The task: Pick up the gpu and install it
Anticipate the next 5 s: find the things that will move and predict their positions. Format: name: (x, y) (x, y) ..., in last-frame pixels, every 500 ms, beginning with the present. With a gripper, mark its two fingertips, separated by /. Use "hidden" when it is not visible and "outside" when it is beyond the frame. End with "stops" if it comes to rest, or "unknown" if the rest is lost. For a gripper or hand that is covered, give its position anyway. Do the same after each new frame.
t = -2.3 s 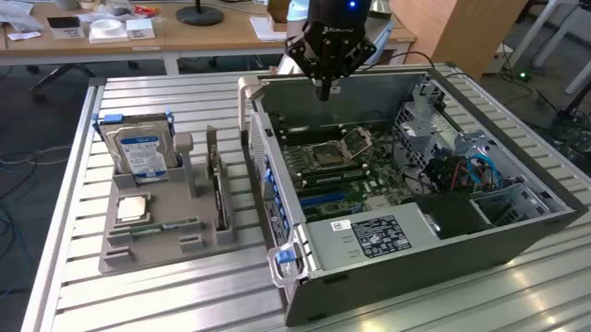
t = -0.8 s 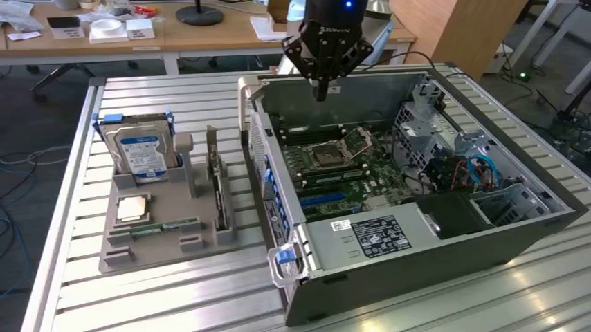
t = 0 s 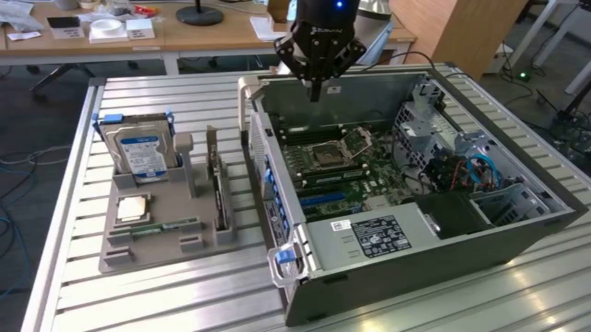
gripper: (311, 99)/(311, 99) (307, 100)/(307, 100) (302, 100)/(302, 100) (297, 101)/(297, 101) (292, 101)/(292, 101) (286, 102)/(286, 102) (281, 103)/(281, 103) (276, 103)/(275, 103) (271, 104)/(270, 104) (265, 104)/(265, 104) (260, 105)/(260, 105)

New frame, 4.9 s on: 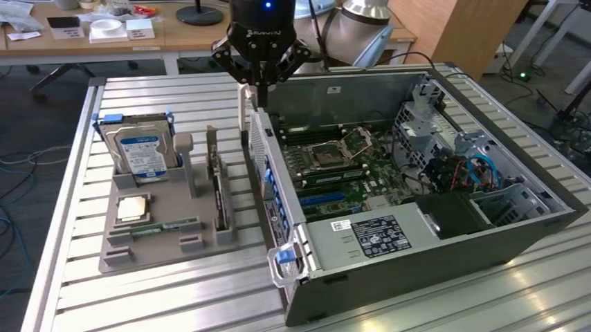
gripper: (261, 105)/(260, 105) (256, 105)/(255, 105) (249, 106)/(249, 106) (241, 107)/(241, 107) (233, 108)/(233, 108) (225, 109)/(225, 109) (218, 110)/(218, 110) (211, 111)/(211, 111) (209, 111)/(208, 111) (209, 112)/(209, 112) (210, 116)/(209, 116)

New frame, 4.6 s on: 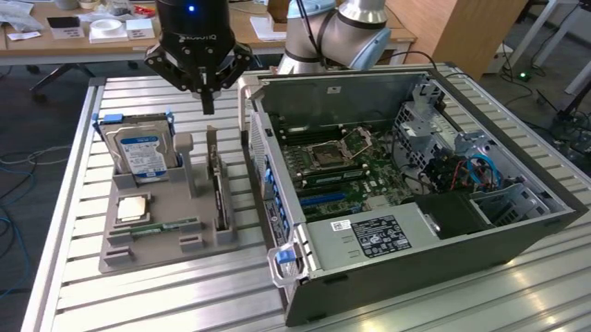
gripper: (209, 112)/(209, 112) (210, 117)/(209, 117) (211, 121)/(210, 121) (211, 124)/(211, 124) (212, 126)/(211, 126) (212, 127)/(211, 127) (212, 129)/(211, 129) (212, 130)/(211, 130) stops

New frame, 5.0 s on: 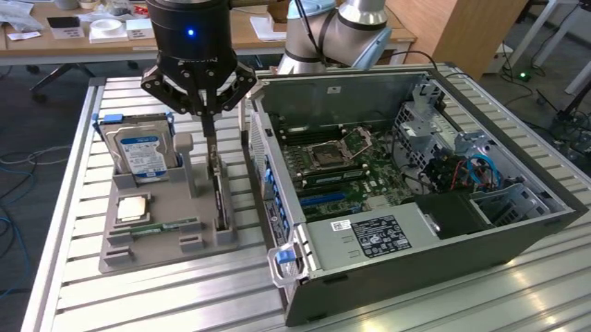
gripper: (210, 134)/(210, 134) (210, 134)/(210, 134) (210, 134)/(209, 134) (218, 134)/(201, 135) (222, 133)/(198, 135) (222, 136)/(198, 138) (222, 141)/(199, 143) (223, 146)/(200, 147) (223, 150)/(200, 152) (224, 154)/(201, 156) (224, 159)/(202, 161)

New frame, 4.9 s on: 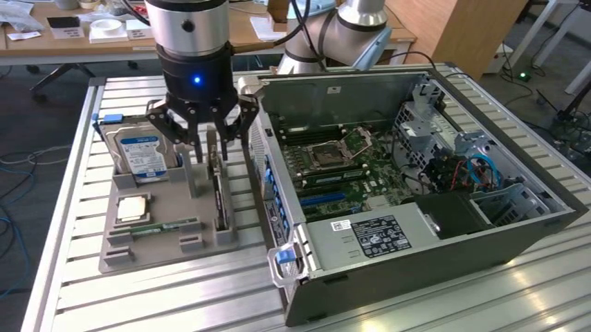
gripper: (224, 158)/(202, 160) (224, 162)/(202, 164) (224, 165)/(203, 167) (225, 167)/(203, 169) (225, 171)/(204, 173) (225, 174)/(204, 176) (226, 177)/(205, 179) (226, 178)/(205, 180) (226, 179)/(206, 181) (227, 182)/(207, 184) (228, 184)/(208, 186)

